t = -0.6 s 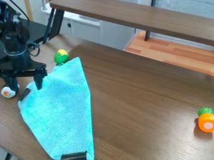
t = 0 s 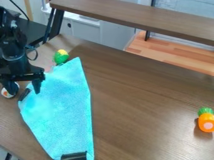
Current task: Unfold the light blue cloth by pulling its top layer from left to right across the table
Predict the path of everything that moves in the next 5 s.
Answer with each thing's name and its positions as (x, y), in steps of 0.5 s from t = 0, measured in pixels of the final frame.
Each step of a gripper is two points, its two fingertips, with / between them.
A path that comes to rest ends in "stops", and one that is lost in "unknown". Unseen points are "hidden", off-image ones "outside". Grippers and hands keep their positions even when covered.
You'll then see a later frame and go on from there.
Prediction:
light blue cloth: (60, 109) (60, 109) (60, 109) (60, 109) (57, 109) (53, 109) (51, 109) stops
black robot gripper: (14, 95)/(37, 94) (15, 98)/(35, 97) (16, 101)/(34, 101) (17, 105)/(32, 105) (17, 101)/(29, 101) (18, 96)/(25, 95) (18, 92)/(23, 91) (18, 92)/(24, 91) (18, 92)/(24, 91) (19, 92)/(25, 91) (20, 92)/(26, 91)

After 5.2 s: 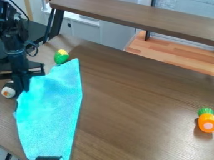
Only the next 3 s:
light blue cloth: (50, 110) (50, 111) (54, 107) (66, 109) (74, 110) (79, 107) (81, 109)
black robot gripper: (21, 93)/(27, 91) (47, 96)/(53, 96) (82, 91)/(87, 89) (106, 84)/(111, 83) (120, 82)/(124, 80) (128, 78)/(133, 75) (122, 74)/(136, 65)

